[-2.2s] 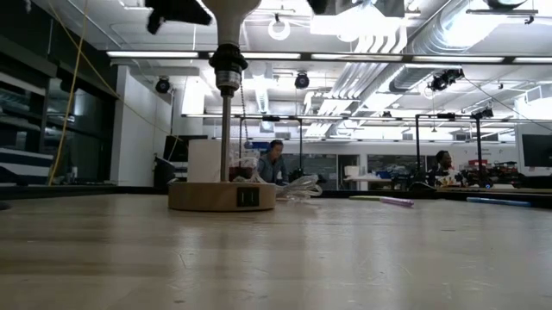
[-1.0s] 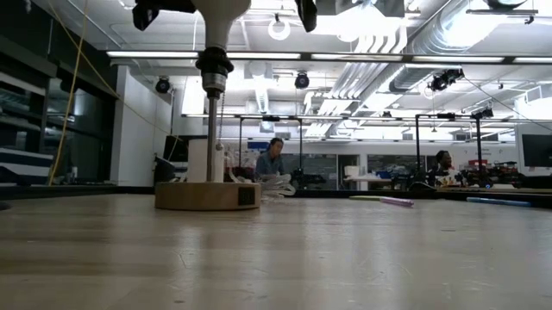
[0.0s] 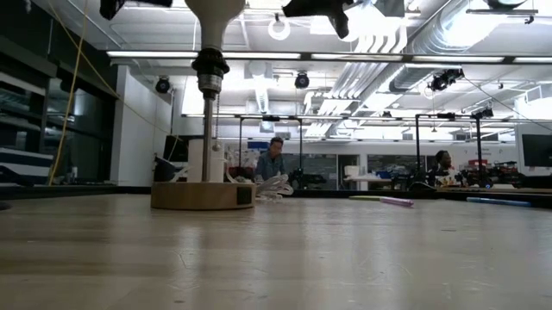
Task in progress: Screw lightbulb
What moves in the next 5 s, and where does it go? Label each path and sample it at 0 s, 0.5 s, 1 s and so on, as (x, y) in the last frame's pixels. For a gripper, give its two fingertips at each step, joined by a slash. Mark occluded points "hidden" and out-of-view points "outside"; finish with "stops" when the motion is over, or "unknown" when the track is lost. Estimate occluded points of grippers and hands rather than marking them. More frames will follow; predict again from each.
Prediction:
lamp with round wooden base and cord: (205, 130) (205, 130) (205, 130) (205, 130) (196, 131) stops
robot's left gripper: (171, 4)/(171, 4) (205, 12)/(205, 12) (208, 18)/(208, 18) (207, 19)/(207, 19) (190, 14)/(190, 14) (186, 8)/(186, 8) (184, 3)/(184, 3) outside (158, 19)/(158, 19) (169, 49)/(170, 45) (176, 49)/(183, 27)
robot's right gripper: (285, 13)/(285, 13) outside outside outside outside (247, 15)/(247, 15) (250, 19)/(250, 19) (252, 24)/(252, 24) (259, 24)/(259, 24) (293, 1)/(293, 1) outside

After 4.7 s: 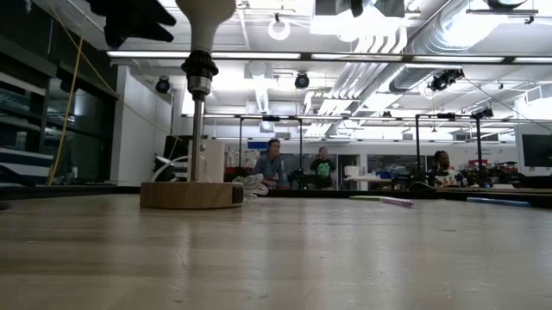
white light bulb: (205, 15) (205, 15) (205, 15) (209, 11) (214, 10) (216, 9) stops
lamp with round wooden base and cord: (194, 131) (194, 131) (194, 131) (197, 126) (200, 125) (207, 127) stops
robot's left gripper: (173, 39)/(175, 27) (183, 49)/(193, 26) (205, 49)/(216, 30) (216, 29)/(223, 18) (218, 34)/(227, 21) (222, 36)/(231, 19) (221, 42)/(228, 18) (199, 47)/(205, 27) (170, 37)/(172, 33) (204, 25)/(204, 25) (222, 26)/(222, 26)

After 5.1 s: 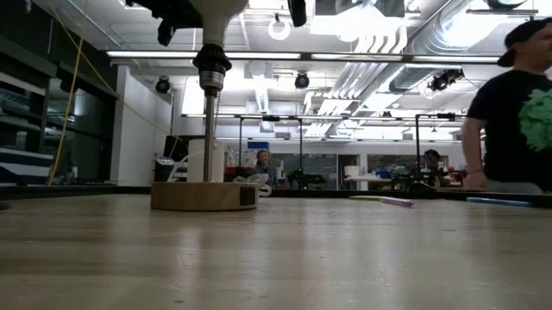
white light bulb: (217, 7) (216, 10) (227, 14) (235, 17) (235, 17) (233, 17) (231, 17) (230, 17) (235, 17) stops
lamp with round wooden base and cord: (207, 129) (211, 129) (221, 131) (229, 133) stops
robot's left gripper: (219, 26)/(219, 26) (209, 21)/(209, 21) (195, 7)/(195, 7) outside (204, 24)/(204, 24) (230, 24)/(230, 24) (213, 12)/(213, 12) outside (192, 6)/(192, 6) (226, 32)/(226, 32) (232, 37)/(232, 37)
robot's right gripper: outside outside (255, 12)/(255, 12) (280, 27)/(280, 27) outside outside outside (266, 24)/(266, 24) (287, 9)/(287, 9) outside outside

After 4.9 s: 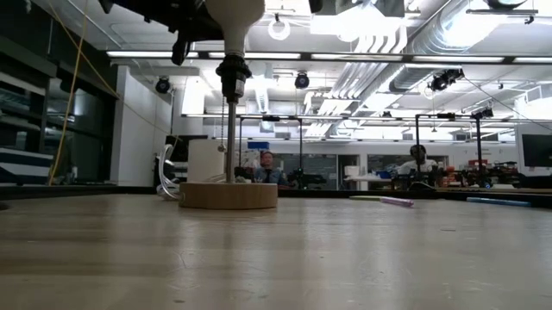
white light bulb: (235, 17) (235, 17) (235, 17) (237, 17) (243, 21) (244, 19) (239, 11) (242, 10) (245, 9) (260, 15) (262, 8)
lamp with round wooden base and cord: (229, 133) (229, 133) (229, 133) (229, 133) (234, 132) (236, 131) (235, 131) (235, 131) (235, 131) (255, 127) (257, 129)
robot's left gripper: (232, 37)/(232, 37) (229, 36)/(229, 36) (215, 46)/(215, 46) (221, 33)/(221, 33) (215, 7)/(215, 7) outside (200, 28)/(200, 28) (229, 25)/(229, 25) (226, 12)/(226, 12) outside outside
robot's right gripper: outside outside outside outside (262, 10)/(262, 10) (267, 12)/(267, 12) outside outside outside (270, 12)/(270, 12) outside

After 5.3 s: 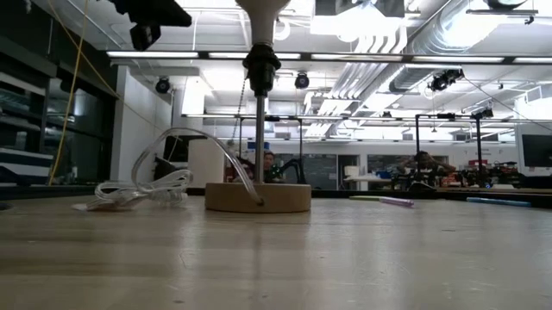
lamp with round wooden base and cord: (259, 129) (259, 129) (259, 129) (255, 110) (256, 118) (260, 127) stops
robot's left gripper: (191, 24)/(191, 24) (219, 62)/(219, 62) (239, 78)/(239, 78) (247, 80)/(247, 80) (245, 73)/(245, 73) (230, 65)/(230, 65) (204, 49)/(204, 49) outside outside (216, 33)/(216, 33) (253, 27)/(253, 27)
robot's right gripper: outside (284, 5)/(296, 31) (252, 22)/(266, 40) (251, 10)/(260, 23) (253, 23)/(264, 37) (264, 23)/(277, 42) (335, 8)/(339, 16) outside outside outside outside

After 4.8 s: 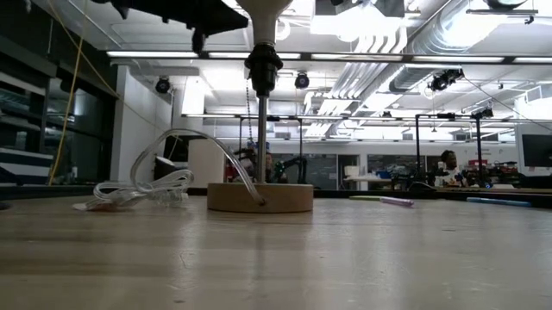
lamp with round wooden base and cord: (261, 129) (261, 129) (263, 129) (265, 128) (265, 128) (265, 128) (265, 128) (265, 128) (264, 126) (263, 124) (264, 110)
robot's left gripper: (245, 23)/(245, 23) (258, 14)/(258, 14) (250, 6)/(250, 6) outside outside (195, 11)/(195, 11) (198, 27)/(198, 27) (201, 37)/(201, 37) stops
robot's right gripper: outside outside outside (298, 6)/(298, 6) (316, 36)/(316, 36) (353, 18)/(353, 21) (292, 23)/(298, 46) (271, 20)/(278, 40) (260, 28)/(267, 48) (246, 10)/(252, 29) (242, 2)/(248, 19)

